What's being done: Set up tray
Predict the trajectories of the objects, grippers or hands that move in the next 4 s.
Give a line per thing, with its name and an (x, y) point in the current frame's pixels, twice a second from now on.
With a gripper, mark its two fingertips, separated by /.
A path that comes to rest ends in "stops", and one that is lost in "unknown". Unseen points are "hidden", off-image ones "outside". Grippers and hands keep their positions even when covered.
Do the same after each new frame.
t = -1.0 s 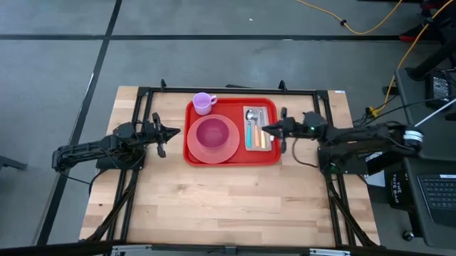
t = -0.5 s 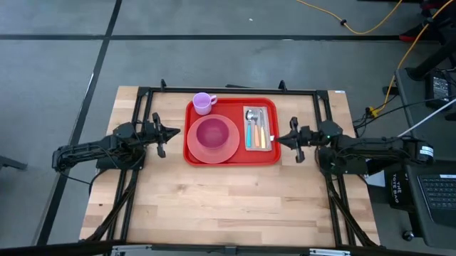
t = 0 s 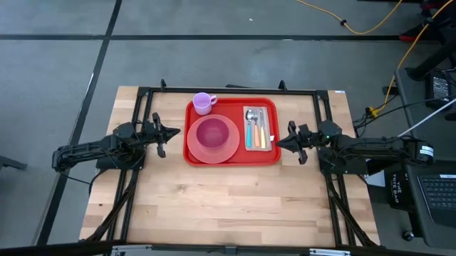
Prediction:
robot's right gripper: (276, 144)/(275, 144) (277, 156)/(277, 155) (286, 160)/(286, 159) stops

